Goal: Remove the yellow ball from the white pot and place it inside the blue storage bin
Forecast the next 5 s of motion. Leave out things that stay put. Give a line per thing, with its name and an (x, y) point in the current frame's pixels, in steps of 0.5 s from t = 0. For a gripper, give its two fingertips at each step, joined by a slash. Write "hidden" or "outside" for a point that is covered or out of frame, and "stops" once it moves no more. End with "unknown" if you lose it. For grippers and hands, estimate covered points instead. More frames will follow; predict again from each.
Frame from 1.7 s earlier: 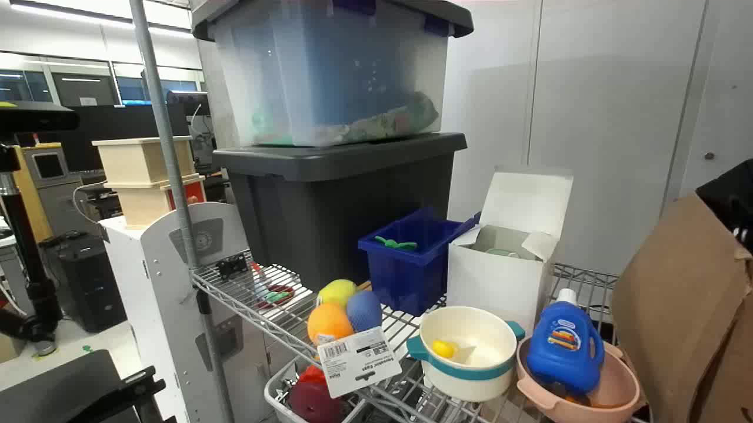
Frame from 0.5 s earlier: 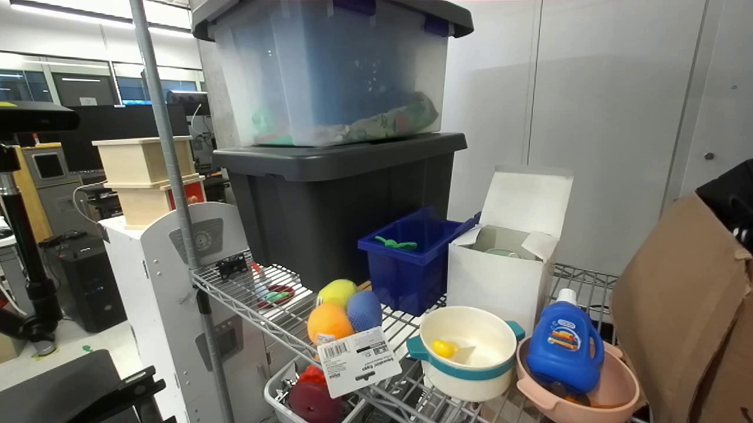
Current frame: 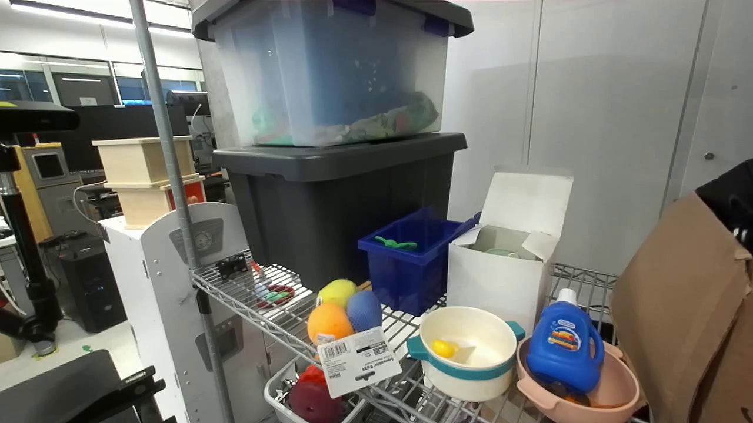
gripper: outside outside (227, 154)/(139, 124) (329, 131)/(226, 130) (350, 144)/(257, 146) (312, 139)/(247, 149) (308, 146)/(245, 156) stops

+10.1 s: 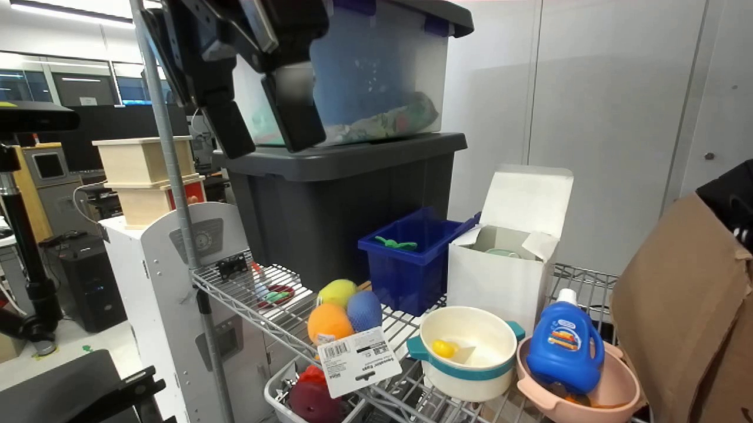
gripper: (308, 146)/(245, 156) (301, 161)/(240, 168) (310, 174)/(252, 184) (366, 221)/(301, 226) (388, 273)/(323, 270) (383, 306)/(318, 294) (387, 335)/(319, 316) (400, 352)/(331, 330) stops

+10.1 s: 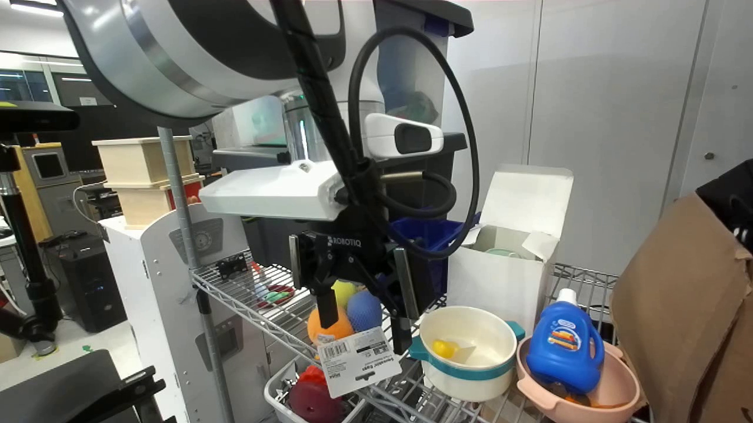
gripper: (402, 347)/(334, 325) (402, 347)/(334, 325) (402, 347)/(334, 325) (402, 347)/(334, 325) (402, 347)/(334, 325) (402, 347)/(334, 325) (414, 338)/(347, 319) (433, 323)/(370, 310) (480, 300)/(414, 290) (500, 322)/(430, 310) (475, 323)/(412, 311)

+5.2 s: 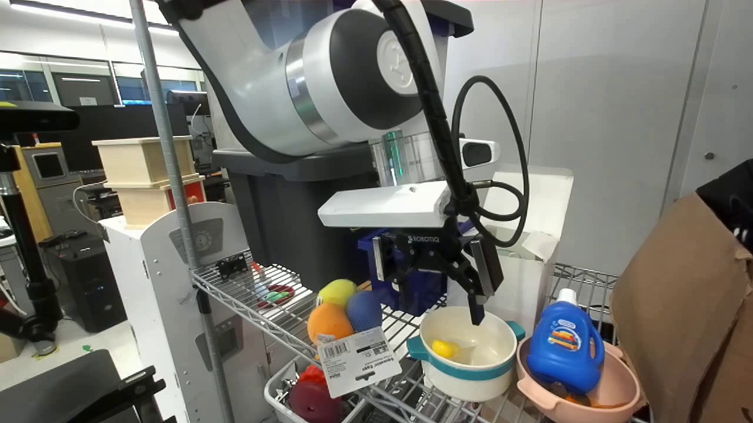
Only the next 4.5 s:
gripper: (476, 319)/(412, 307) (491, 316)/(426, 303) (498, 321)/(433, 306) (486, 338)/(423, 320) (487, 341)/(426, 323) (487, 351)/(426, 331) (484, 353)/(424, 332) (485, 351)/(426, 328) (489, 359)/(429, 335) (490, 358)/(430, 334)

